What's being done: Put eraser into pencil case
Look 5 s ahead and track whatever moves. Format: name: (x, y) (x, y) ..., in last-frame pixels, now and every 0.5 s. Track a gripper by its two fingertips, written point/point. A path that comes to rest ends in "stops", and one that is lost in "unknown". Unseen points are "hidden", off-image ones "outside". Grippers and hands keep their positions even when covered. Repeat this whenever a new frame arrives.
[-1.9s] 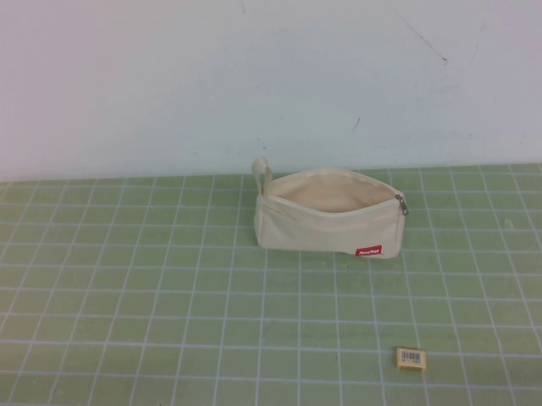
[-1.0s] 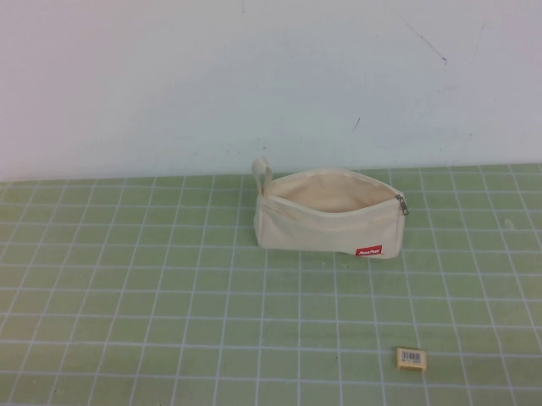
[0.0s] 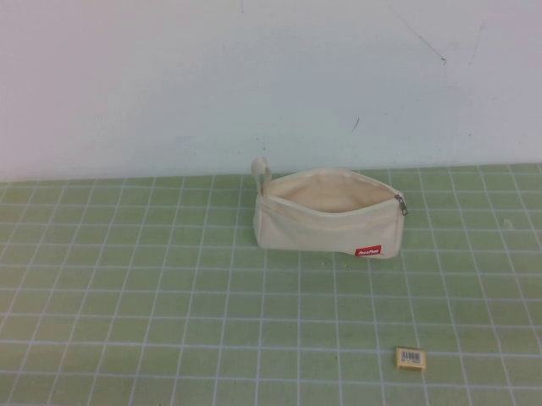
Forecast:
small yellow eraser: (412, 359) (412, 359) (412, 359) (412, 359) (412, 359) (367, 235) (324, 177) hidden hidden hidden hidden
robot's right gripper: outside outside (454, 364)/(454, 357) (416, 361)/(414, 325) (413, 369)/(412, 354) (374, 262)/(374, 247) (319, 175)/(324, 161) (324, 177)/(339, 154) (440, 55)/(441, 53) outside outside

